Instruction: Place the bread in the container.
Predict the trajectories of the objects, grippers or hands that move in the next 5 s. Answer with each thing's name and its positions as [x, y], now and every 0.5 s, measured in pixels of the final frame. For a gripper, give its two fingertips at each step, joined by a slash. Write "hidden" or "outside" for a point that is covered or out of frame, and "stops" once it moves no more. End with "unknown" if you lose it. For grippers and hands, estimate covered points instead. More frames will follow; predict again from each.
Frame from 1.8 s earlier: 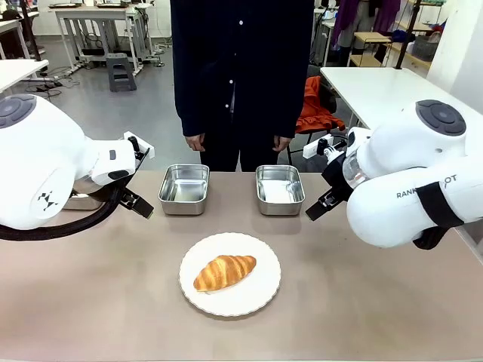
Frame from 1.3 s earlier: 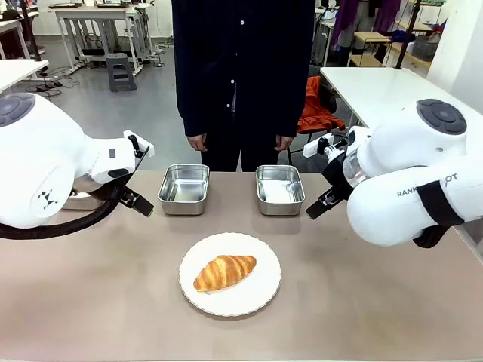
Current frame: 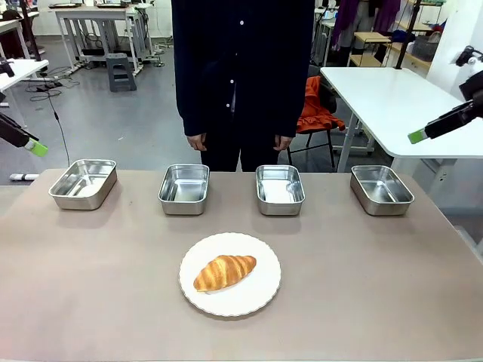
robot's left gripper: [50, 155]/[43, 144] [47, 149]/[39, 138] [4, 120]/outside [13, 112]/outside [26, 124]/[11, 118] stops
robot's right gripper: [429, 130]/[411, 139] [436, 127]/[416, 136] [459, 111]/[440, 117] [466, 106]/[447, 110] [470, 108]/[451, 112] stops

